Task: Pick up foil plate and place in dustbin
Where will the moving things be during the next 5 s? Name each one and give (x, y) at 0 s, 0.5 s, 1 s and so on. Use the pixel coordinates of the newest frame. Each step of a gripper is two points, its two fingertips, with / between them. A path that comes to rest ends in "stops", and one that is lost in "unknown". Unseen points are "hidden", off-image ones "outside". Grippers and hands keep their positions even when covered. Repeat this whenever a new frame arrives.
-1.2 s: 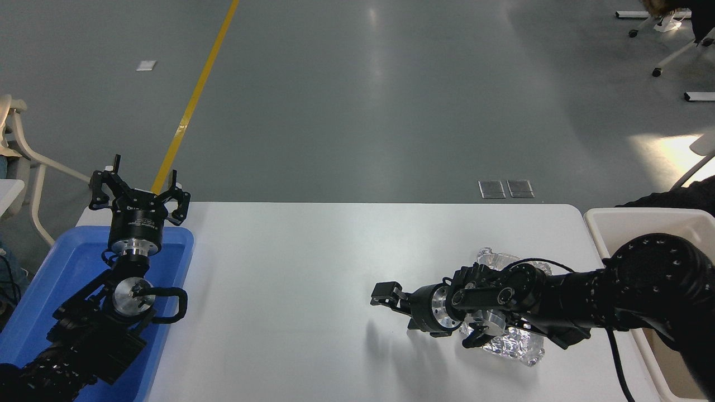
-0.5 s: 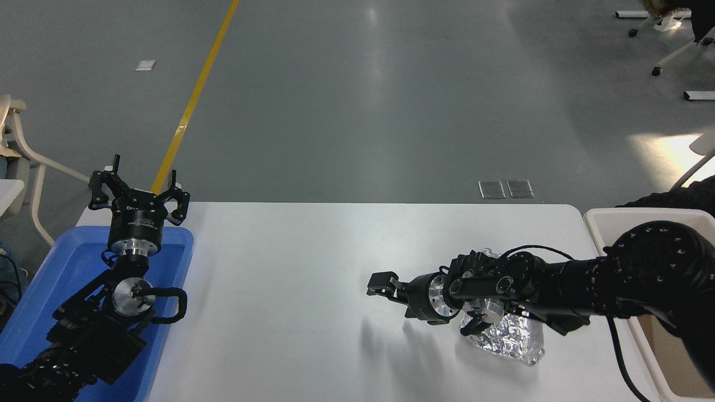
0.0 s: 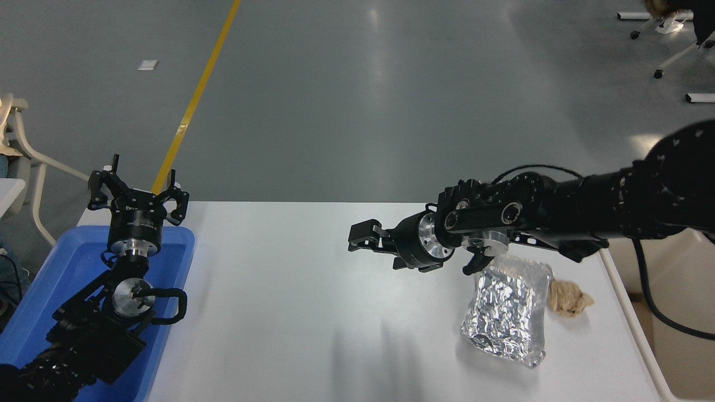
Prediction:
aluminium foil tray: (506, 306) (506, 306) (506, 306) (506, 306) (506, 306) (506, 306) (506, 306) (506, 306) (506, 306) (508, 303) (526, 264)
robot's right gripper: (353, 248)/(394, 265) (435, 167)/(485, 177) (583, 124)/(651, 121) (578, 199)/(645, 188) (571, 245)/(634, 235) (564, 252)/(621, 251) (559, 287)/(610, 296) (535, 302)/(580, 315) (533, 311)/(551, 317) (537, 309)/(537, 309) (561, 270)/(561, 270)

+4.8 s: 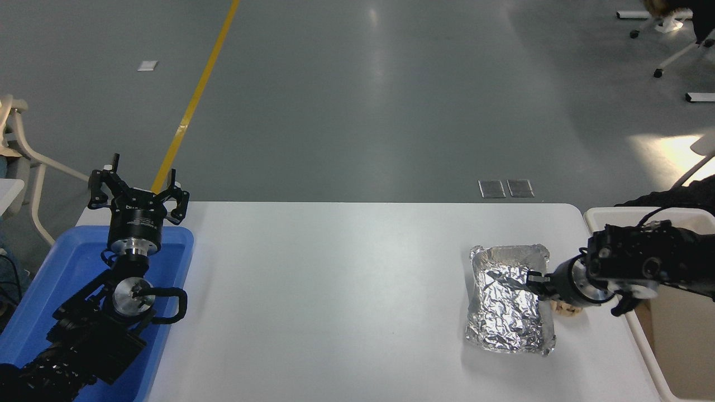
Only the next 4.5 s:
aluminium foil tray: (509, 299) (548, 214) (590, 175) (711, 143) hidden (704, 291) (689, 306) hidden hidden hidden
robot's right gripper: (544, 294)/(544, 294) (584, 214)/(584, 214) (628, 159)/(628, 159) outside outside outside (702, 290)/outside (696, 255)/outside (600, 235)/(662, 240) (529, 232)/(594, 237)

